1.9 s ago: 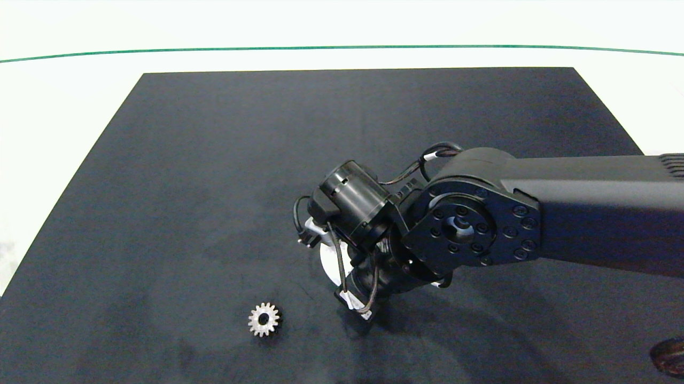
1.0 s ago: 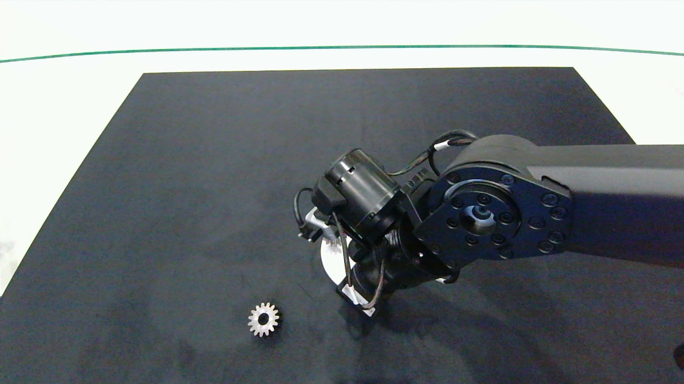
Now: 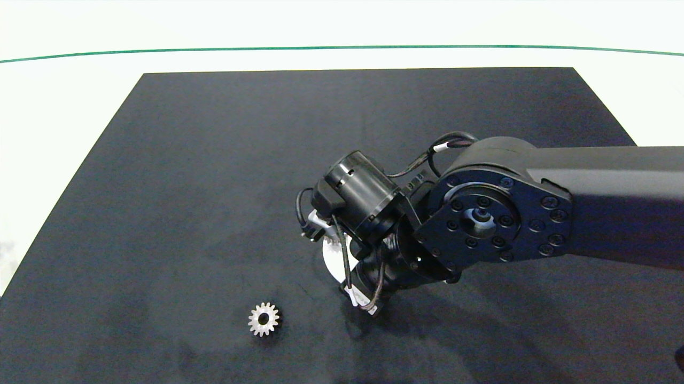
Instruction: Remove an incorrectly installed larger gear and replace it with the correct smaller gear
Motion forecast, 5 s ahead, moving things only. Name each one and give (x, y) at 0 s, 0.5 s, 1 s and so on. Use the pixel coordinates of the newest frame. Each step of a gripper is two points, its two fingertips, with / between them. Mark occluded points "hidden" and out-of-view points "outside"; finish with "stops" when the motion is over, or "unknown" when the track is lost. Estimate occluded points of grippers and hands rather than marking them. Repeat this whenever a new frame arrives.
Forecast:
large silver gear: hidden hidden hidden hidden hidden hidden (460, 292) (470, 302) (479, 313) (480, 319) (481, 322)
robot's right gripper: (367, 271)/(369, 269) (371, 273)/(371, 273) (372, 272)/(372, 272) (378, 271)/(378, 271) (374, 262)/(374, 262) (387, 260)/(387, 260) (437, 282)/(437, 282) (474, 303)/(474, 303) (465, 304)/(465, 304) (473, 318)/(473, 318) (472, 313)/(472, 313)

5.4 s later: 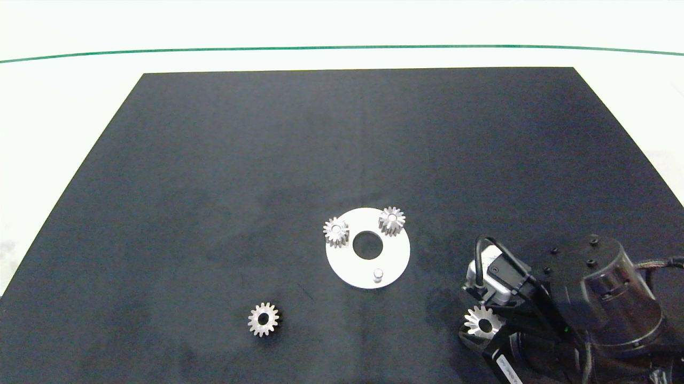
robot's left gripper: outside outside outside outside/(72, 308) (29, 303)/(118, 313) (120, 302)/(203, 314) (189, 319)/(269, 328) (217, 327)/(292, 338) (236, 317)/(309, 325) stops
robot's right gripper: (477, 318)/(477, 318) (454, 344)/(499, 296) (464, 332)/(511, 283) (535, 284)/(601, 252) (585, 236)/(663, 223) (587, 229)/(664, 219) (588, 232)/(664, 222) stops

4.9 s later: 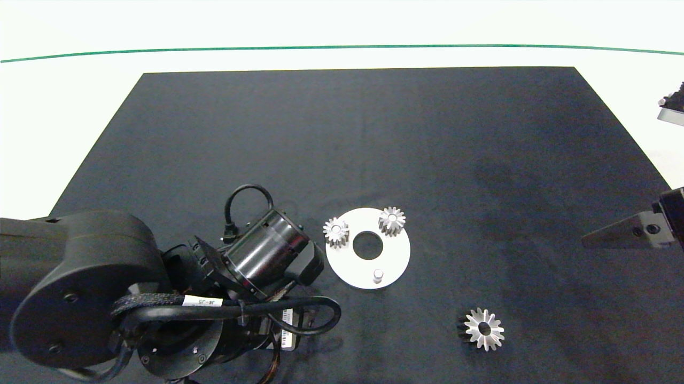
robot's left gripper: (239, 314)/(307, 322) (237, 319)/(305, 328) (240, 319)/(298, 326) (244, 320)/(292, 326) (248, 322)/(286, 327) (253, 322)/(280, 326) (255, 322)/(278, 325) (259, 319)/(273, 321) (261, 311)/(271, 313) (298, 274)/(309, 277) (350, 271)/(361, 275)
robot's right gripper: (588, 237)/(663, 226) (586, 235)/(661, 224) (576, 233)/(649, 221) (578, 233)/(652, 222) (585, 230)/(659, 219) (587, 230)/(662, 218) (588, 230)/(662, 219) (587, 230)/(662, 219) (591, 231)/(664, 218) (607, 226)/(683, 213) (654, 210)/outside

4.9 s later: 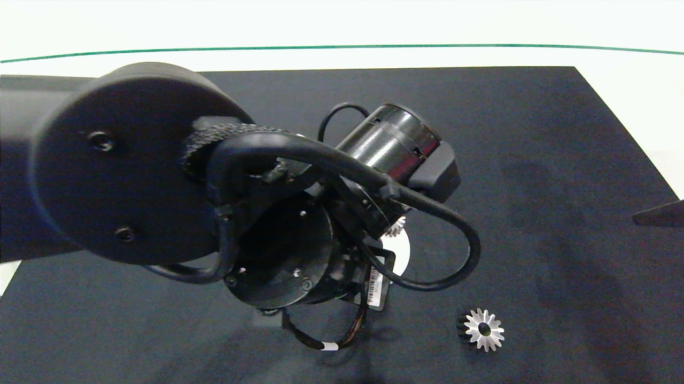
robot's left gripper: (346, 270)/(356, 273) (374, 272)/(384, 276) (376, 294)/(386, 299) (359, 276)/(369, 281) (381, 284)/(391, 288) (384, 279)/(393, 282) (381, 287)/(390, 291) (381, 283)/(390, 287) (379, 283)/(388, 287) (378, 283)/(387, 287) (382, 273)/(392, 276)
robot's right gripper: (645, 214)/outside (677, 199)/outside (683, 198)/outside outside stops

